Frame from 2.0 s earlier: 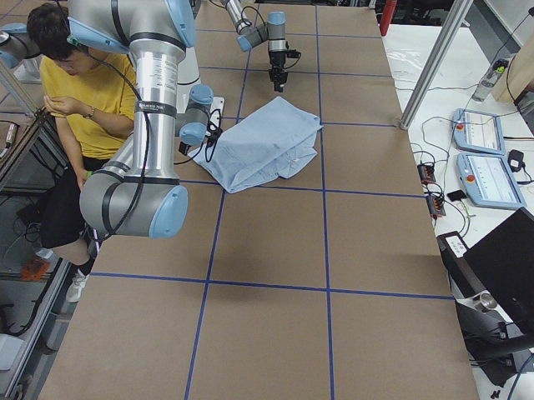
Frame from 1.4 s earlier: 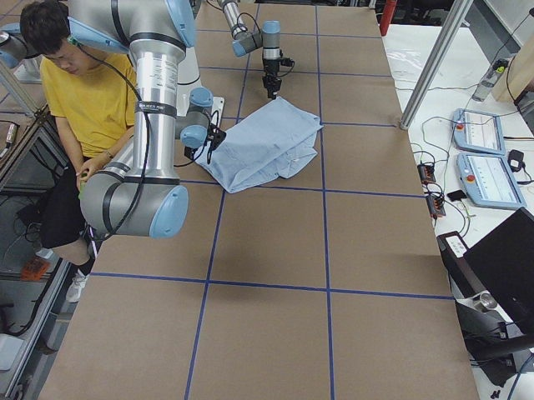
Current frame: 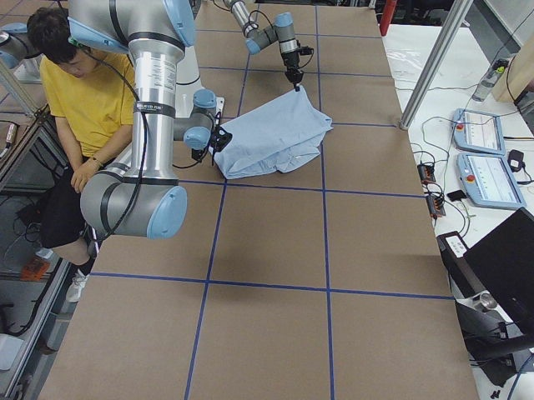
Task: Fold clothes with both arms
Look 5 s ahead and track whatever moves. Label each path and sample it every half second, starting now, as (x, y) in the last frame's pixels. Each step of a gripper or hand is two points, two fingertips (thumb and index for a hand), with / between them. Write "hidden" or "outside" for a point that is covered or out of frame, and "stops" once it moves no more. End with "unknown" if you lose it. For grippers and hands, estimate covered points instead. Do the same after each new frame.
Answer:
light blue shirt: (275, 136) (287, 132) (299, 129) stops
robot's left gripper: (300, 92)/(300, 92) (333, 97)/(333, 97) (349, 102)/(349, 102) (349, 99)/(350, 100) (335, 84)/(337, 85) (329, 80)/(331, 81) stops
robot's right gripper: (213, 148)/(201, 161) (227, 140)/(214, 154) (231, 135)/(218, 149) (243, 129)/(231, 143) (253, 116)/(243, 130) (250, 118)/(247, 131) (248, 125)/(250, 137) (248, 132)/(250, 143) (251, 140)/(254, 151) (250, 149)/(253, 160) (254, 144)/(256, 156)

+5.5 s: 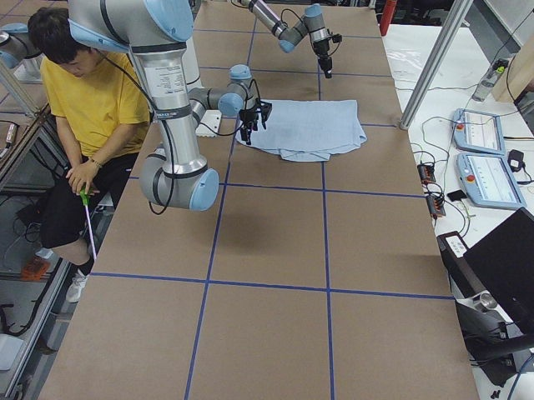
robot's left gripper: (328, 79)/(330, 79) (328, 78)/(330, 79) (329, 78)/(331, 78) (328, 78)/(330, 78) (328, 78)/(330, 78) (328, 78)/(330, 79) (328, 78)/(330, 78) (320, 73)/(323, 73) (292, 71)/(296, 69) (267, 91)/(272, 91) (257, 100)/(262, 101)
robot's right gripper: (256, 133)/(251, 146) (254, 125)/(240, 136) (249, 123)/(233, 132) (249, 125)/(233, 134) (249, 128)/(234, 136) (246, 132)/(238, 136) (243, 132)/(242, 132) stops

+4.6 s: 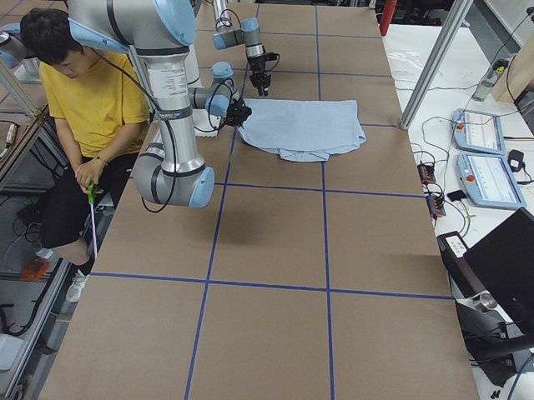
human hand on the left: (88, 181)/(86, 193) (85, 178)/(81, 190) (83, 176)/(79, 188) (83, 176)/(79, 188) (82, 176)/(78, 188) (81, 176)/(77, 188) (80, 175)/(76, 187) stops
human hand on the right: (78, 171)/(78, 182) (72, 170)/(72, 181) (71, 170)/(70, 181) (72, 170)/(70, 181) (70, 170)/(68, 181) (69, 170)/(66, 181) (68, 169)/(66, 181) (66, 169)/(65, 180) (62, 168)/(63, 179) stops
robot's left gripper: (263, 94)/(268, 95) (256, 100)/(261, 101) (248, 96)/(254, 99) (245, 96)/(251, 99) (243, 97)/(249, 100) (242, 98)/(248, 101) (239, 99)/(245, 102) (241, 101)/(244, 103) (250, 98)/(250, 98) (248, 88)/(249, 88) (261, 72)/(261, 72)
robot's right gripper: (242, 129)/(241, 129) (241, 129)/(241, 129) (240, 129)/(240, 129) (240, 129)/(240, 129) (240, 129)/(240, 130) (240, 129)/(240, 130) (240, 129)/(240, 130) (240, 129)/(239, 129) (240, 129)/(240, 129) (242, 125)/(241, 125) (258, 110)/(257, 110)

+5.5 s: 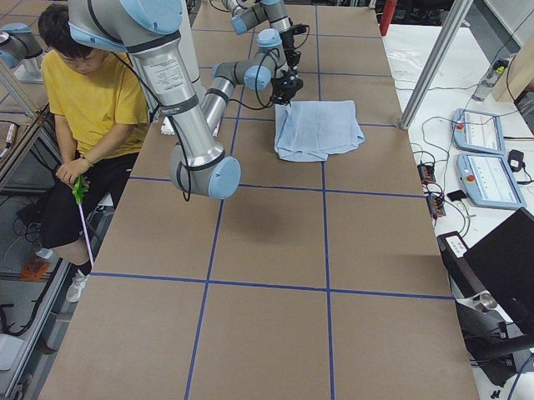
light blue shirt: (315, 127) (321, 128) (326, 128) stops
robot's left gripper: (298, 76)/(298, 76) (329, 87)/(329, 87) (337, 91)/(337, 91) (348, 91)/(350, 91) (352, 75)/(359, 76) (344, 51)/(346, 53) (339, 28)/(338, 33) (330, 18)/(327, 23) (326, 14)/(323, 19) (321, 10)/(317, 16) (314, 7)/(310, 13)
robot's right gripper: (291, 108)/(291, 108) (329, 118)/(329, 118) (345, 127)/(345, 127) (352, 129)/(351, 131) (376, 128)/(368, 140) (379, 160)/(375, 178) (370, 197)/(369, 220) (358, 215)/(359, 240) (355, 212)/(357, 237) (352, 213)/(354, 238) (346, 221)/(351, 246)

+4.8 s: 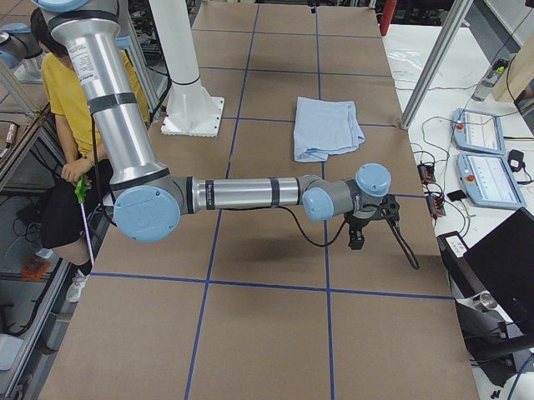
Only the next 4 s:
robot's left gripper: (319, 8)/(315, 14) (312, 5)/(307, 11) outside/(309, 3) outside outside outside stops
robot's right gripper: (348, 218)/(351, 243) (347, 221)/(351, 246) (333, 221)/(336, 247) (310, 229)/(312, 255) (305, 229)/(307, 256) (312, 227)/(315, 253) (316, 231)/(320, 256) (319, 228)/(323, 254) (319, 228)/(323, 253)

